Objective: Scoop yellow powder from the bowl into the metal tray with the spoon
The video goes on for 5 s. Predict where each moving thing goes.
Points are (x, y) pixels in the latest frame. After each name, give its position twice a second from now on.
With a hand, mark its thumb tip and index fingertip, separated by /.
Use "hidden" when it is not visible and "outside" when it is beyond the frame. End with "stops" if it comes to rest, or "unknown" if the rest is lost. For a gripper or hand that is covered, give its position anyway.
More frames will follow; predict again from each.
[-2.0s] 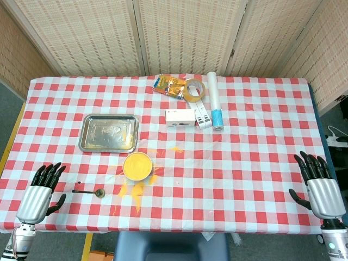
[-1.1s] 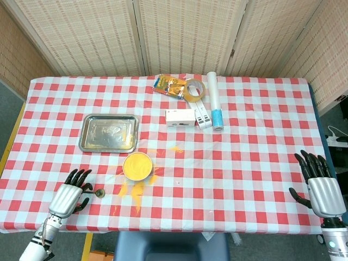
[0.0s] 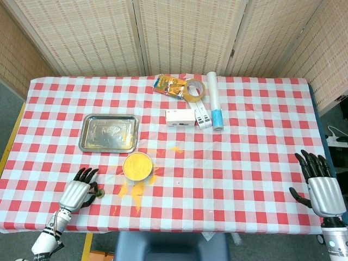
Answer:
small metal spoon: (91, 192) (91, 192) (91, 193) (89, 192) (87, 184) (94, 170) (111, 160) (122, 156) (125, 158) (126, 160) (128, 160)
left robot hand: (95, 196)/(96, 190) (95, 195)/(96, 191) (93, 194)/(94, 191) (92, 194)/(93, 190) (90, 185)/(90, 182) (97, 170)/(97, 167) (114, 162)/(116, 157) (127, 159)/(129, 155) (132, 162)/(135, 158) (135, 165)/(139, 160) (137, 166)/(141, 161)

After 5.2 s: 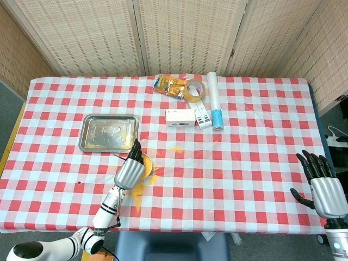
small metal spoon: (128, 160) (130, 158) (129, 159) (129, 159) (129, 159) (129, 159) (129, 160) (128, 160) (128, 160) (127, 156) (125, 152)
left robot hand: (138, 166)/(142, 162) (138, 165)/(145, 158) (129, 163)/(136, 155) (113, 160)/(118, 150) (113, 159)/(117, 148) (112, 156)/(115, 149) (112, 157)/(114, 152) (113, 157)/(114, 153) (113, 156)/(113, 153) (111, 152)/(111, 149) (109, 149)/(111, 144)

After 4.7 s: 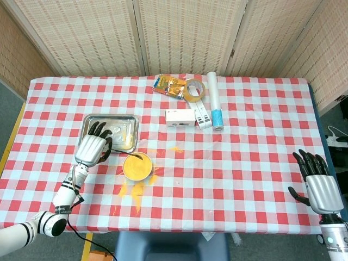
small metal spoon: (126, 153) (124, 151) (124, 154) (123, 162) (123, 154) (129, 154) (122, 159) (122, 163) (125, 164) (125, 167) (125, 162)
left robot hand: (110, 151)/(110, 147) (109, 148)/(111, 142) (114, 152)/(116, 146) (111, 159)/(114, 153) (111, 152)/(114, 145) (119, 152)/(122, 146) (110, 159)/(113, 152) (108, 163)/(111, 157) (110, 162)/(113, 156) (110, 163)/(114, 157) (110, 159)/(113, 153)

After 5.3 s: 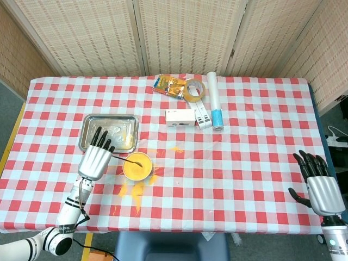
small metal spoon: (126, 160) (122, 168) (124, 163) (125, 157) (124, 156) (121, 160) (118, 162) (113, 146) (108, 136) (108, 136) (110, 137)
left robot hand: (110, 157)/(113, 150) (107, 164)/(110, 157) (108, 158)/(112, 152) (109, 153)/(112, 146) (109, 152)/(111, 146) (105, 157)/(107, 151) (100, 159)/(103, 153) (95, 145)/(97, 140) (90, 136)/(91, 131) (84, 150)/(83, 139) (75, 173)/(73, 151)

